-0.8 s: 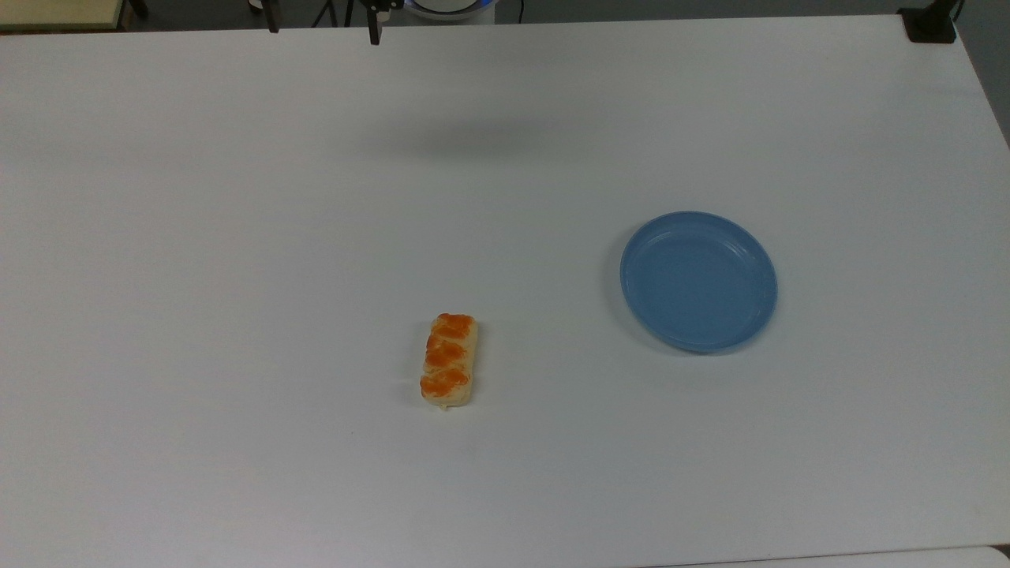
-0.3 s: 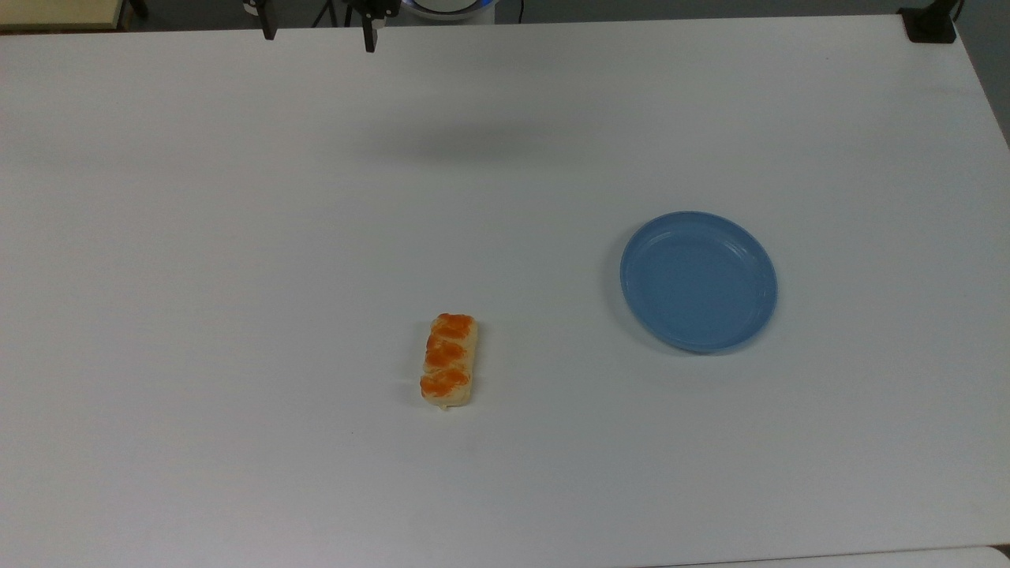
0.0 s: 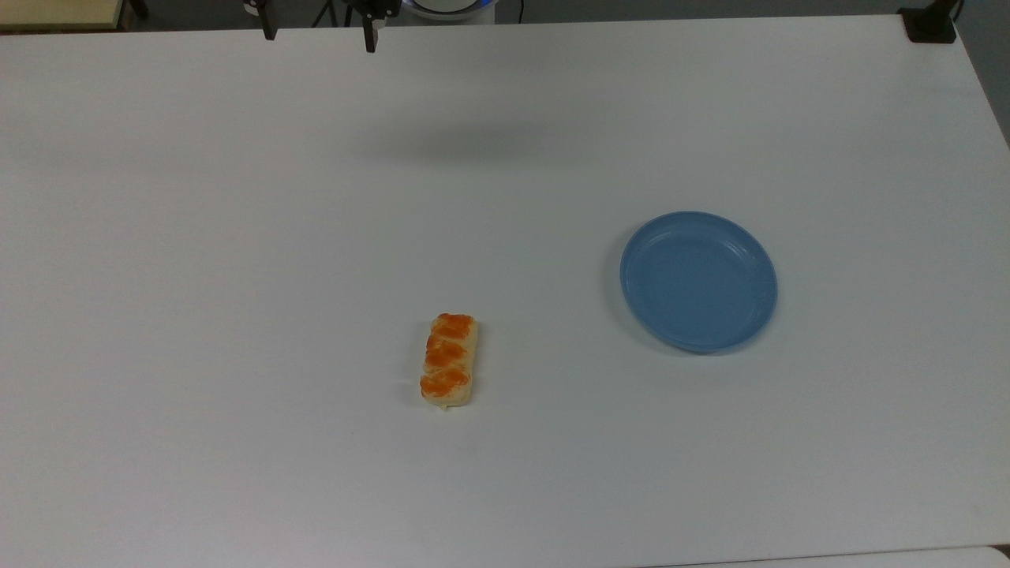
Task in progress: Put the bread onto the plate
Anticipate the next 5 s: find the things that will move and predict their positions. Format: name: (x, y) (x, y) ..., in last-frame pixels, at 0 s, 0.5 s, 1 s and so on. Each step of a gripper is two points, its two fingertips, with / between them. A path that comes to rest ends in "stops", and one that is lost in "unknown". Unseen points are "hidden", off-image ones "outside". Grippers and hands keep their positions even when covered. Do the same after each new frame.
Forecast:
toasted bread roll: (448, 360) (448, 360) (448, 360) (448, 360) (448, 360) (448, 360) (448, 360) (448, 360) (453, 363) (539, 305) (622, 268)
gripper: (278, 37)/(368, 48) (283, 40)/(373, 45) (283, 40)/(374, 45) (282, 39)/(373, 45) (282, 57)/(372, 63) (318, 189)/(400, 203) (402, 283)/(474, 301) (416, 327)/(483, 351) (436, 348)/(480, 364) (502, 311)/(546, 322) (624, 243)/(665, 249)

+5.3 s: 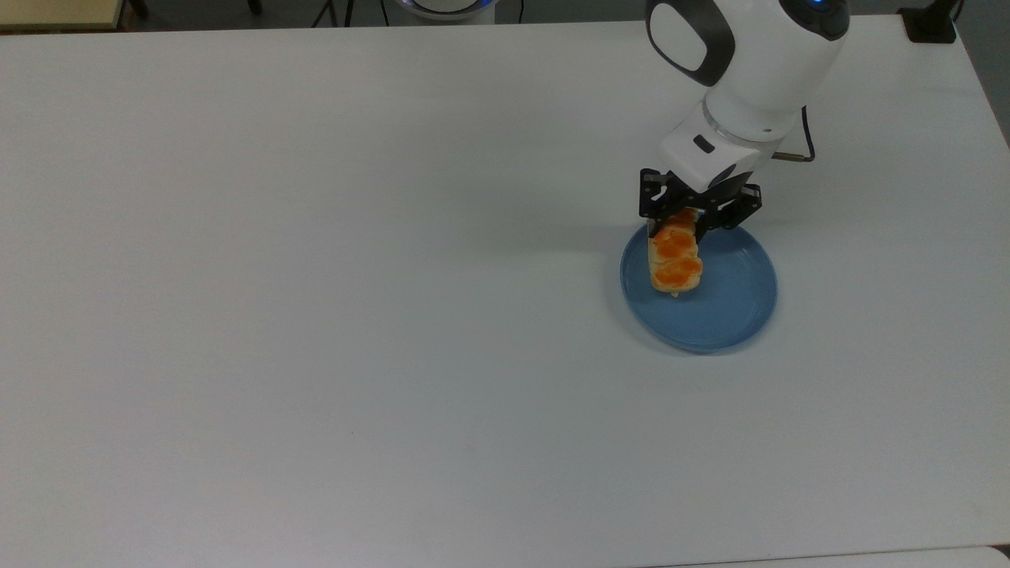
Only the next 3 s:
toasted bread roll: (674, 251) (704, 267) stops
gripper: (657, 238)/(696, 244) (688, 256)/(729, 264) (678, 257)/(747, 272) (598, 216)/(673, 238) (440, 105)/(521, 136) (299, 36)/(388, 58) (256, 26)/(345, 44)

